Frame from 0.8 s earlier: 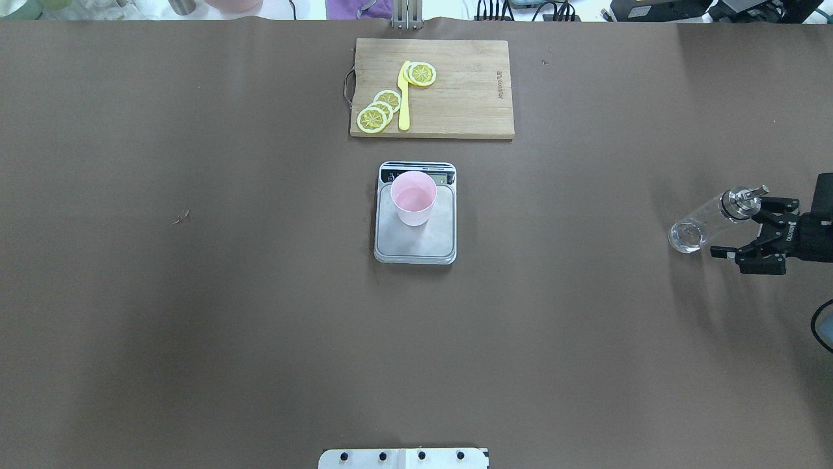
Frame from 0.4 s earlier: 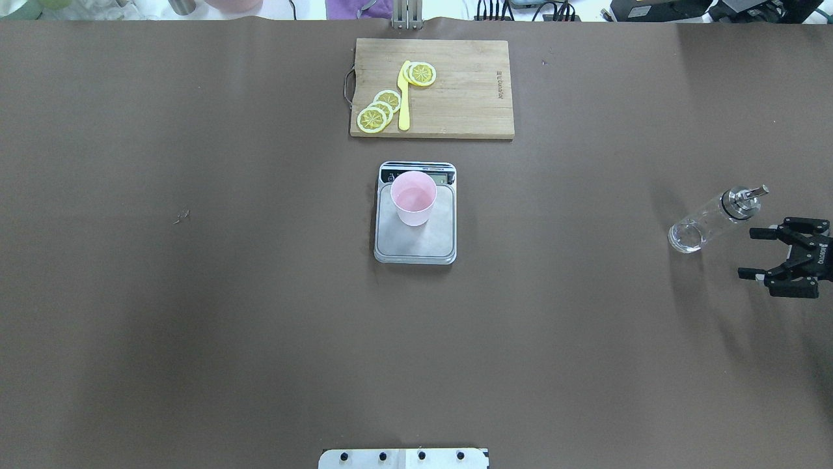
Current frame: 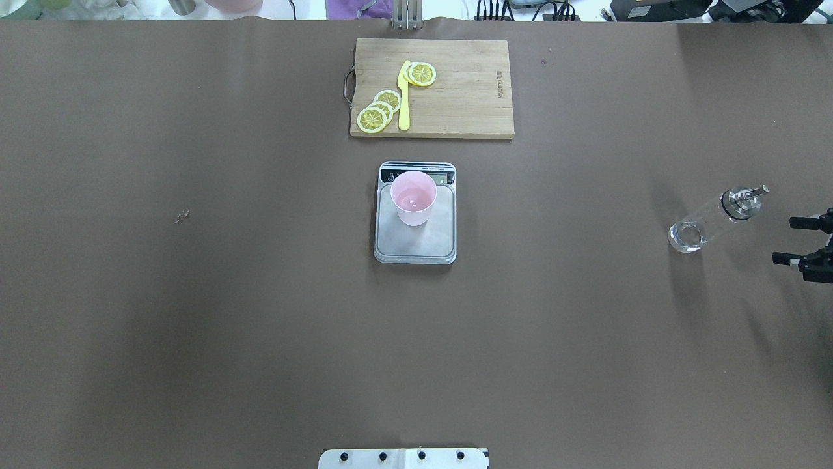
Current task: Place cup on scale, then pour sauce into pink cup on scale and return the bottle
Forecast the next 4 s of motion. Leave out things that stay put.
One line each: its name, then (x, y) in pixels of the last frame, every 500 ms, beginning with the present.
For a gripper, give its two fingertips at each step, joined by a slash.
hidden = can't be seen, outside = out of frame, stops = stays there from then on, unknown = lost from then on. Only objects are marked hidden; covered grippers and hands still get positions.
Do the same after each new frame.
robot's right gripper: (783, 239)/(804, 210) (791, 176)/(823, 162) (770, 131)/(807, 126) (820, 120)/outside outside outside outside outside outside

